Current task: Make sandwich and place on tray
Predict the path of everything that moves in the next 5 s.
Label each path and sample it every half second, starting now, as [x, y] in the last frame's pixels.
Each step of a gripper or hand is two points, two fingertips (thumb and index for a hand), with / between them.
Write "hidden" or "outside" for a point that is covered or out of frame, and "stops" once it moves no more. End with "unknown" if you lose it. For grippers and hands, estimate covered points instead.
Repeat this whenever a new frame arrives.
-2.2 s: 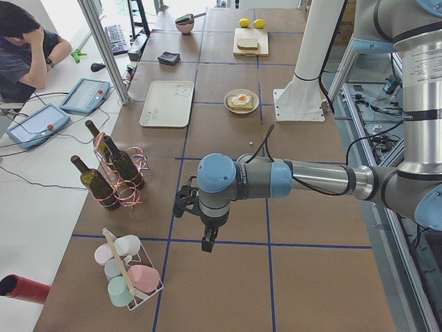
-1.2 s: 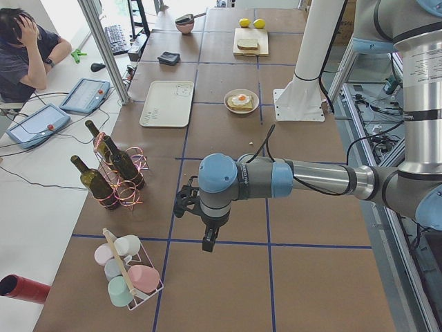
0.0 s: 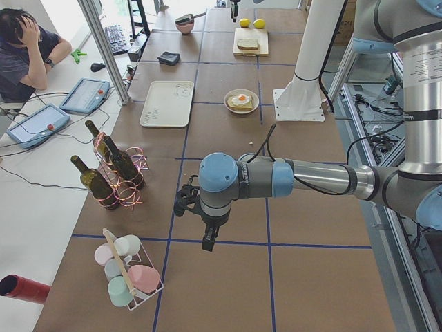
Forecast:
plain bread slice: [247, 44] [247, 44] [247, 44] [247, 44] [248, 44] [248, 45] [247, 47] [239, 55] [236, 67] [237, 81] [238, 93]
robot's right gripper: [236, 26]/[234, 22] [240, 36]/[239, 34] [244, 41]/[243, 39] [246, 44]/[245, 41] [246, 43]/[245, 43] [246, 43]/[246, 42] [246, 42]/[245, 42] [237, 49]/[237, 49] [234, 69]/[233, 69] [237, 83]/[237, 82] [236, 90]/[236, 89]

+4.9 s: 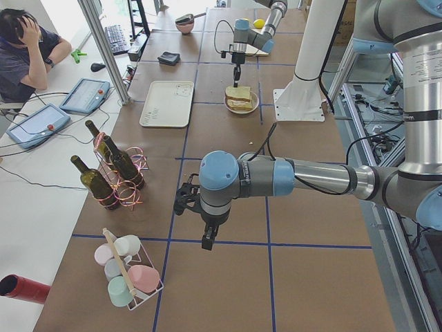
hand on the left: [19, 39]/[19, 19] [18, 36]/[18, 19] [16, 34]/[18, 19] [22, 35]/[25, 24] [35, 40]/[39, 33] [42, 43]/[47, 39] [36, 40]/[42, 34] [31, 36]/[36, 30] [30, 37]/[35, 31] [30, 39]/[36, 32] [29, 39]/[36, 35]
robot's left gripper: [209, 245]/[217, 218] [209, 245]/[217, 219] [209, 244]/[217, 218] [207, 243]/[216, 217] [195, 232]/[208, 208] [164, 215]/[184, 198] [177, 177]/[195, 161] [200, 145]/[213, 130] [219, 132]/[224, 116] [231, 121]/[231, 112] [238, 115]/[237, 107]
robot's right gripper: [236, 89]/[236, 89] [236, 91]/[236, 91] [235, 93]/[235, 92] [228, 81]/[228, 77] [214, 63]/[214, 57] [210, 38]/[208, 32] [218, 11]/[215, 5] [233, 4]/outside stops

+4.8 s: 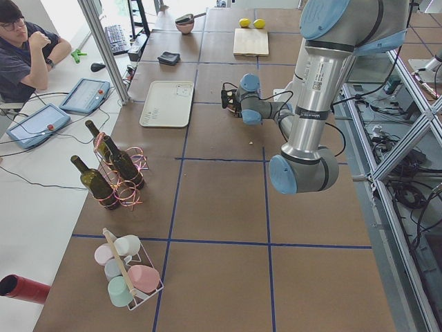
plain bread slice: [239, 97] [239, 97] [239, 97] [236, 95] [230, 92] [222, 88] [192, 86] [168, 88] [164, 93] stops
round white plate: [242, 102] [242, 102] [242, 102] [238, 100] [232, 96] [225, 93] [195, 90] [172, 92] [167, 98] stops
bread slice with fried egg: [240, 102] [240, 102] [240, 102] [237, 100] [231, 96] [223, 93] [193, 90] [170, 93] [165, 98] stops
hand on the left: [30, 39]/[36, 33] [27, 38]/[36, 37] [25, 36]/[36, 40] [24, 35]/[36, 41] stops
robot's left gripper: [235, 116]/[234, 108] [240, 116]/[240, 109] [242, 116]/[242, 110] [246, 114]/[245, 113] [245, 111]/[244, 110] [227, 106]/[227, 106] [194, 102]/[194, 101] [174, 104]/[174, 103] [169, 110]/[169, 109] [165, 113]/[166, 103] [167, 113]/[172, 100]

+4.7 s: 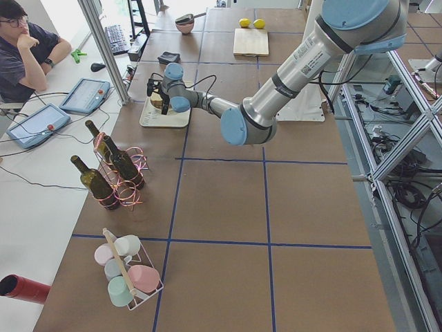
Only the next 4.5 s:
robot's left gripper: [163, 114]/[165, 100] [171, 116]/[178, 103] [176, 150]/[189, 136] [202, 209]/[212, 188] [225, 250]/[234, 225] [227, 253]/[237, 228] [225, 259]/[235, 234] [222, 257]/[233, 232] [220, 255]/[231, 231] [219, 254]/[230, 230]

